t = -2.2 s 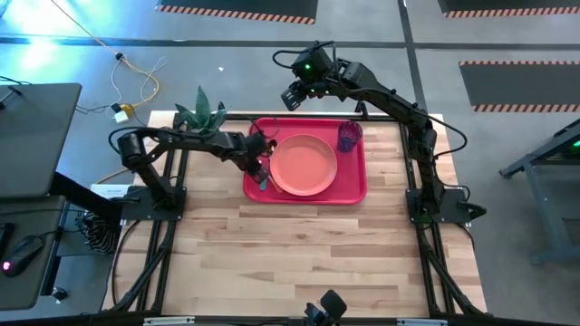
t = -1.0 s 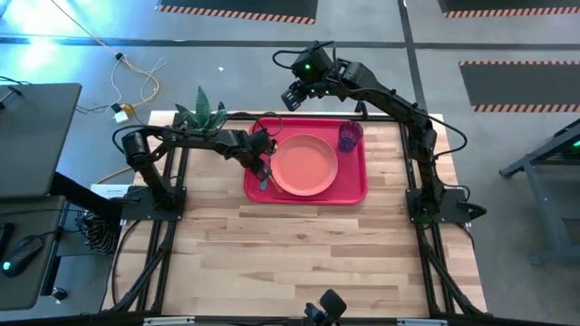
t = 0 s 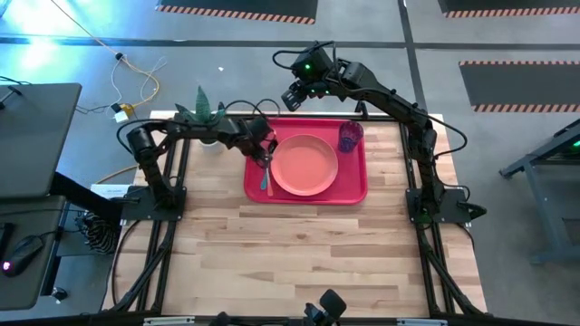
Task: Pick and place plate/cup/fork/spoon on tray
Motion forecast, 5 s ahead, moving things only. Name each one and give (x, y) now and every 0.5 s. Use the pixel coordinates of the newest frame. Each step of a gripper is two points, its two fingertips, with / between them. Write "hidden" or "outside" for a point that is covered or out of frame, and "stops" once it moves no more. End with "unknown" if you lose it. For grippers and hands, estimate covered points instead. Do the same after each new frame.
robot's left gripper: (256, 152)/(259, 155) (261, 163)/(264, 166) (265, 165)/(267, 166) (268, 163)/(270, 164) (265, 163)/(269, 165) (264, 164)/(269, 165) (264, 166)/(269, 167) (261, 164)/(266, 165) (260, 163)/(264, 164) (262, 163)/(262, 163) (260, 161)/(260, 161)

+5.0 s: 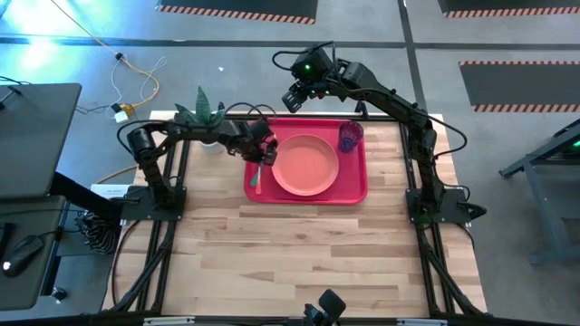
robot's left gripper: (260, 161)/(260, 161) (261, 162)/(261, 162) (264, 171)/(264, 171) (260, 169)/(260, 169) (253, 173)/(257, 173) (261, 172)/(266, 172) (261, 173)/(266, 172) (259, 173)/(264, 173) (255, 172)/(261, 171) (253, 167)/(259, 167) (253, 166)/(258, 166)
robot's right gripper: (290, 90)/(297, 84) (290, 90)/(297, 84) (291, 91)/(297, 85) (296, 90)/(302, 84) (303, 85)/(309, 78) stops

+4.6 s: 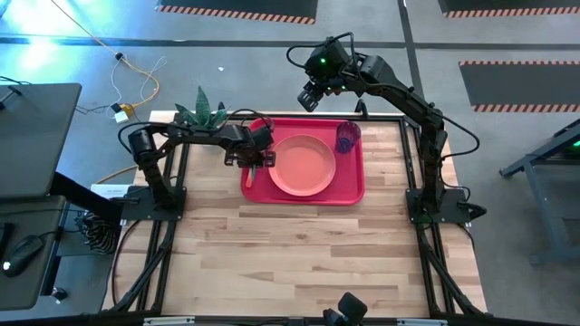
spoon with teal handle: (256, 159) (256, 159) (256, 158) (257, 160) (258, 162) (259, 164) (260, 165) (261, 166) (262, 167) (264, 167) (266, 169)
robot's left gripper: (253, 166)/(258, 166) (253, 166)/(259, 166) (254, 164)/(259, 165) (257, 166)/(262, 167) (260, 165)/(265, 165) (257, 171)/(262, 172) (258, 173)/(263, 174) (261, 169)/(267, 170) (261, 168)/(266, 169) (262, 169)/(268, 170) (265, 171)/(270, 172)

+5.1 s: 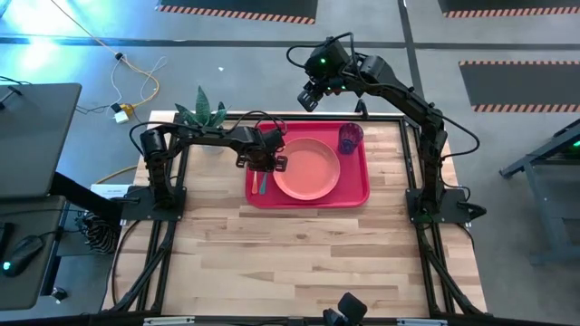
robot's left gripper: (265, 172)/(270, 172) (266, 169)/(271, 170) (264, 155)/(269, 156) (268, 135)/(272, 138) (272, 132)/(274, 137) (270, 133)/(272, 137) (275, 136)/(277, 140) (276, 139)/(277, 144) (274, 141)/(276, 146) stops

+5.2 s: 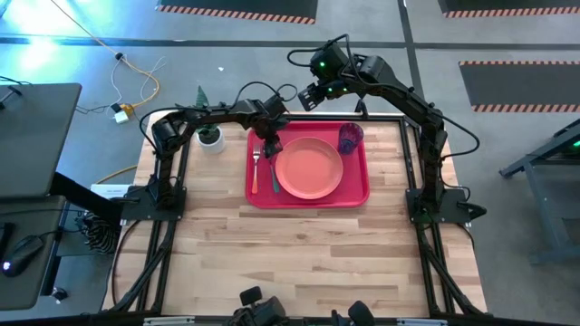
robot's left gripper: (274, 139)/(276, 143) (265, 146)/(267, 151) (265, 143)/(267, 147) (259, 154)/(261, 159) (262, 151)/(264, 156) (265, 149)/(267, 154) (264, 151)/(266, 155) (267, 147)/(269, 152) (265, 147)/(267, 151) (267, 141)/(269, 146) (283, 148)/(285, 153)
robot's right gripper: (309, 93)/(317, 89) (309, 93)/(317, 89) (309, 93)/(317, 89) (309, 93)/(317, 89) (309, 93)/(317, 89) (309, 93)/(317, 89) (309, 93)/(317, 89) (309, 93)/(317, 89) (309, 94)/(317, 89) (324, 113)/(332, 108) (329, 134)/(337, 129)

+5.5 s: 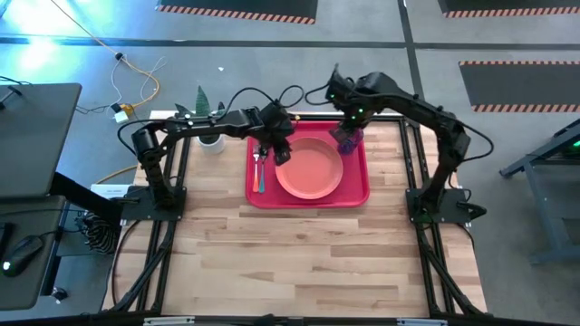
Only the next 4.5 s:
robot's left gripper: (289, 146)/(290, 151) (296, 154)/(299, 158) (290, 152)/(293, 156) (284, 151)/(287, 155) (284, 151)/(287, 155) (285, 139)/(289, 143) (287, 145)/(289, 150) (271, 150)/(273, 155) (250, 149)/(251, 154) (235, 155)/(236, 159)
robot's right gripper: (347, 133)/(354, 128) (351, 130)/(357, 125) (349, 126)/(355, 121) (348, 125)/(355, 120) (347, 124)/(353, 119) (342, 129)/(349, 124) (299, 140)/(302, 134) (286, 145)/(287, 138) (286, 139)/(286, 132) (291, 130)/(291, 121)

